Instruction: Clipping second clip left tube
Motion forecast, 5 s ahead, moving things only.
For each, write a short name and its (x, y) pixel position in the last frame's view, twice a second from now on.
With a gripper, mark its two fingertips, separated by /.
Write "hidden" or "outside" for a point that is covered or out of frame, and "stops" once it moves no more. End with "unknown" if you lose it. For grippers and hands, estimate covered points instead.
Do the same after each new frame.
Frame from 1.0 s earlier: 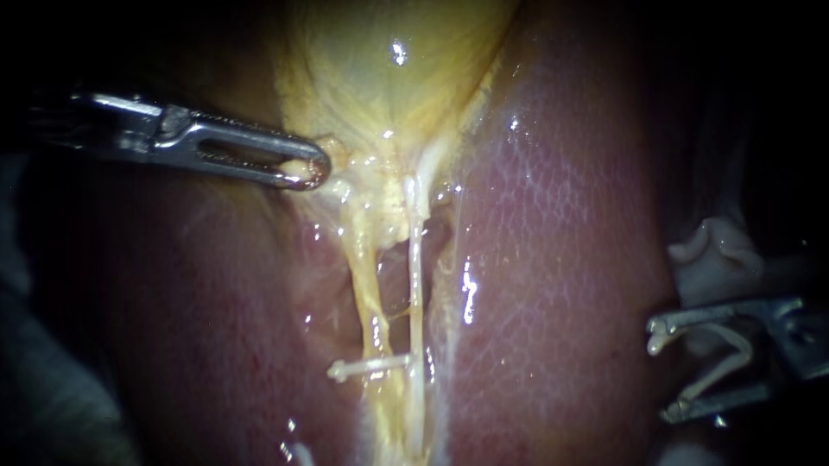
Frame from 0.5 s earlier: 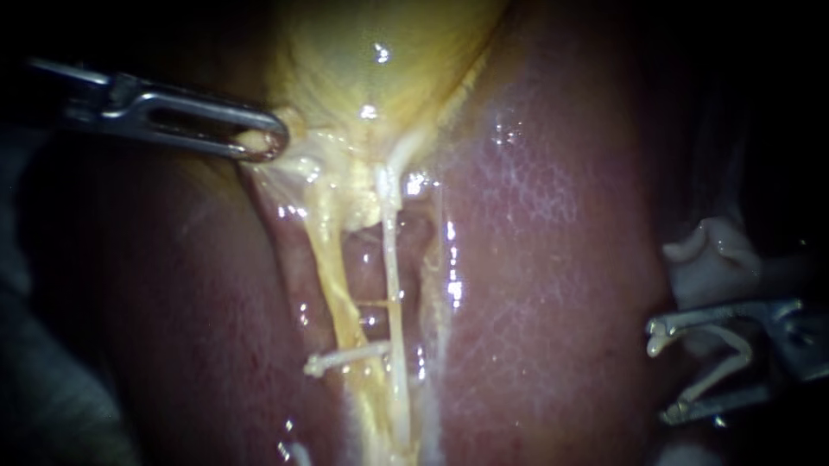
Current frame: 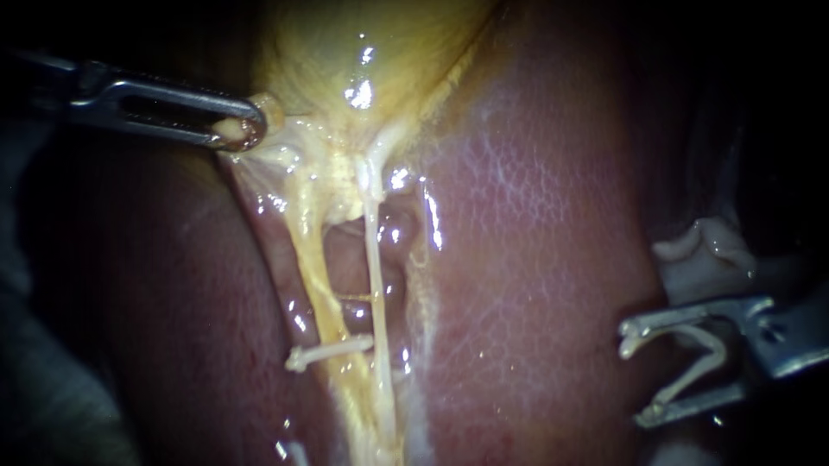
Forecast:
white surgical clip: (677, 365) (547, 355) (453, 336) (404, 320) (389, 316) (360, 323) (335, 329) (322, 339) stops
right gripper: (622, 328)/(639, 422) (491, 324)/(504, 417) (408, 306)/(408, 390) (365, 292)/(360, 368) (351, 289)/(344, 359) (319, 298)/(315, 365) (292, 309)/(287, 374) (278, 317)/(277, 383) (273, 316)/(276, 376) (273, 326)/(274, 364) (272, 335)/(272, 352)

